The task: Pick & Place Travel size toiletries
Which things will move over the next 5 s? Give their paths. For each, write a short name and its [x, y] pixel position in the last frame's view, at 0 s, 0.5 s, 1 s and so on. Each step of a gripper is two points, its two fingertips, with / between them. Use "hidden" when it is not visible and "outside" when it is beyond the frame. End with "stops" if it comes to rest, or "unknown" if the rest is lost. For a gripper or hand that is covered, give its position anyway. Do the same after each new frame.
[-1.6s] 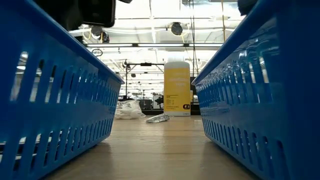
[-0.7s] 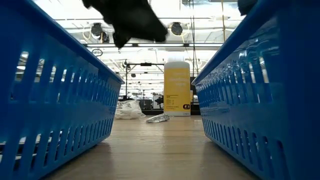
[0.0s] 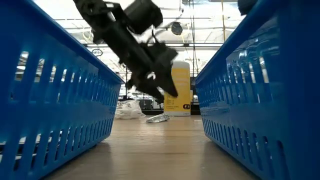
crinkled white plastic pouch: [128, 109] [128, 109] [128, 109] [128, 109] [128, 109] [128, 109] [128, 109] [128, 110] [127, 110] [127, 106] [120, 88]
left gripper: [163, 100]/[177, 96] [163, 107]/[173, 104] [162, 113]/[170, 113] [145, 108]/[150, 107] [101, 83]/[108, 81] [88, 63]/[94, 60] [119, 50]/[124, 49] [124, 70]/[128, 68] [123, 98]/[125, 96] [122, 103]/[124, 100] [113, 80]/[117, 78]

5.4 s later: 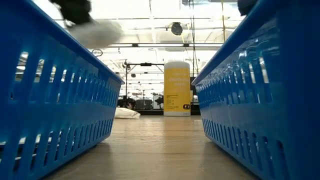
left gripper: [83, 26]/[93, 23] outside outside outside outside outside outside [86, 92]/[97, 88] [93, 90]/[103, 87] [90, 59]/[102, 56] [88, 28]/[101, 25]

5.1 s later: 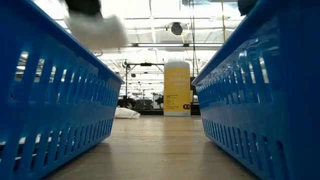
left gripper: [87, 21]/[101, 19] outside outside outside outside [92, 26]/[97, 12] [113, 94]/[123, 87] [119, 114]/[122, 110] [118, 116]/[120, 112] outside outside

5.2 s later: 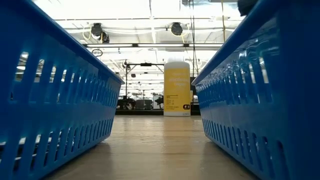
left gripper: outside outside outside outside outside outside outside [54, 5]/[58, 1] [73, 24]/[71, 15] [83, 38]/[81, 27] [79, 39]/[82, 33]

